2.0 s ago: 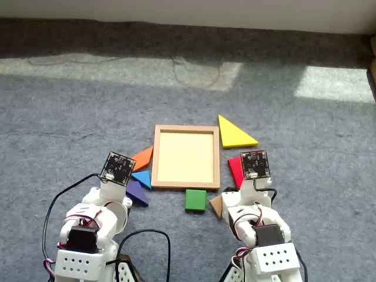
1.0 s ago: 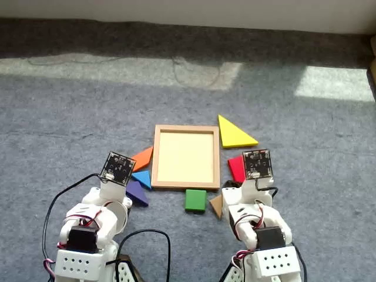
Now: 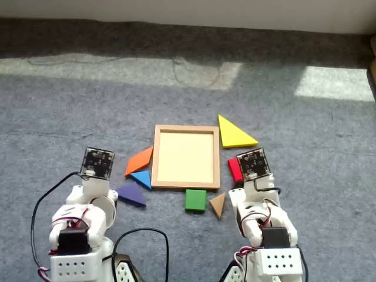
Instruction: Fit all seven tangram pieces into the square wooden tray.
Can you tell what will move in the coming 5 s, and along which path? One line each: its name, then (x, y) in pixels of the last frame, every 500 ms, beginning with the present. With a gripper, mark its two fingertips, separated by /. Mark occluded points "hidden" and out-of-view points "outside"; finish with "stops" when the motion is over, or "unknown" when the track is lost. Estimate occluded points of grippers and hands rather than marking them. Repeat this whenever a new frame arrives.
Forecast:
red large triangle: (241, 169) (241, 169) (241, 169) (241, 169) (242, 169) (243, 170) (243, 173) (244, 174) (240, 171) (238, 173) (237, 175)
left gripper: (100, 199)/(105, 200) (91, 199)/(95, 200) stops
right gripper: (239, 184)/(246, 183) (254, 159)/(263, 157) (241, 152)/(259, 152) (225, 156)/(255, 160) (226, 155)/(258, 164) (222, 160)/(257, 166) (222, 164)/(258, 169) (224, 170)/(263, 170) (220, 177)/(255, 174) (222, 177)/(254, 175) (221, 175)/(250, 172)

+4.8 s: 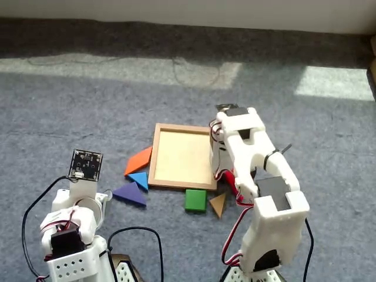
red large triangle: (237, 176) (237, 175) (236, 173) (237, 174) (238, 174) (238, 174) (237, 179) (235, 188) (234, 193) (233, 198) (235, 201)
tan small triangle: (219, 204) (219, 204) (219, 204) (219, 204) (219, 204) (219, 204) (218, 205) (218, 208) (217, 210) (216, 212) (216, 216)
right gripper: (223, 177)/(251, 175) (219, 170)/(248, 166) (216, 165)/(250, 166) (214, 165)/(249, 165) (212, 165)/(249, 163) (214, 166)/(252, 165) (220, 170)/(254, 170) (223, 178)/(249, 175) (221, 187)/(248, 182) (219, 196)/(247, 189) (220, 204)/(247, 194)

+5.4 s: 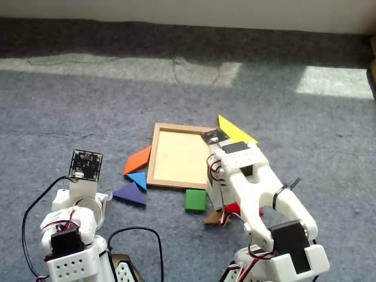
red large triangle: (237, 203) (237, 204) (231, 196) (216, 176) (199, 166) (192, 167) (184, 157) (178, 150) (177, 149) (175, 148) (171, 147)
square wooden tray: (183, 156) (183, 156) (181, 154) (175, 149) stops
orange parallelogram: (137, 160) (137, 160) (134, 159) (128, 155) (125, 154) stops
right gripper: (224, 209)/(247, 196) (229, 214)/(248, 197) (225, 206)/(241, 192) (212, 188)/(228, 174) (198, 171)/(215, 157) (196, 171)/(213, 157) (191, 164)/(206, 152) (187, 153)/(201, 143) (187, 148)/(200, 138) (187, 143)/(199, 134) (187, 142)/(198, 133)

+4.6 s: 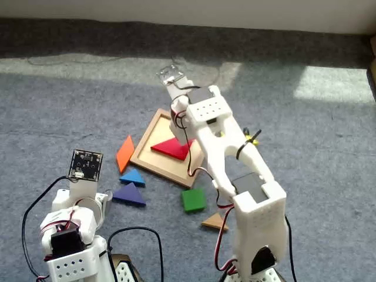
red large triangle: (175, 147) (171, 147) (166, 146) (162, 143) (157, 141) stops
right gripper: (187, 142)/(199, 133) (187, 142)/(197, 133) (182, 142)/(192, 134) (174, 144)/(185, 135) (166, 145)/(177, 136) (189, 129)/(204, 120) (206, 125)/(224, 114) (215, 139)/(235, 123) (223, 153)/(246, 133) (226, 148)/(246, 130) (229, 143)/(247, 127)

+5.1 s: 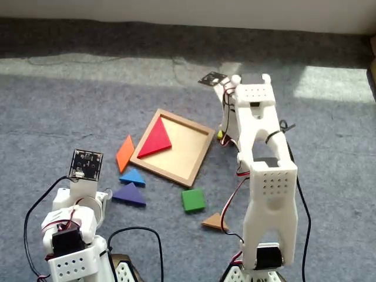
yellow large triangle: (233, 133) (232, 133) (231, 134) (230, 134) (232, 131) (233, 124) (231, 125) (230, 127) (229, 129) (224, 126) (215, 122)
right gripper: (229, 142)/(247, 127) (225, 141)/(242, 126) (220, 140)/(238, 126) (217, 139)/(235, 125) (219, 134)/(237, 120) (217, 126)/(236, 112) (194, 129)/(211, 115) (203, 126)/(219, 114) (240, 127)/(256, 115) (226, 136)/(243, 122) (203, 134)/(222, 120)

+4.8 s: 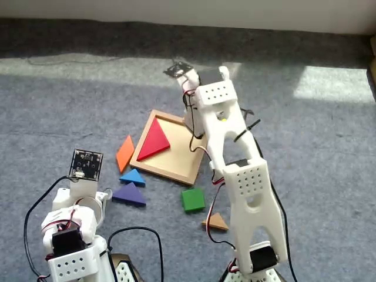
yellow large triangle: (217, 122) (211, 122) (201, 127) (187, 139) (182, 141) (179, 140) (179, 141) (179, 141) (177, 135) (176, 130) (176, 130)
right gripper: (199, 137)/(220, 121) (209, 130)/(225, 117) (209, 124)/(221, 114) (194, 121)/(206, 112) (185, 125)/(197, 116) (179, 132)/(190, 122) (178, 140)/(190, 129) (177, 144)/(189, 133) (176, 133)/(187, 124) (175, 122)/(185, 114) (192, 161)/(203, 153)

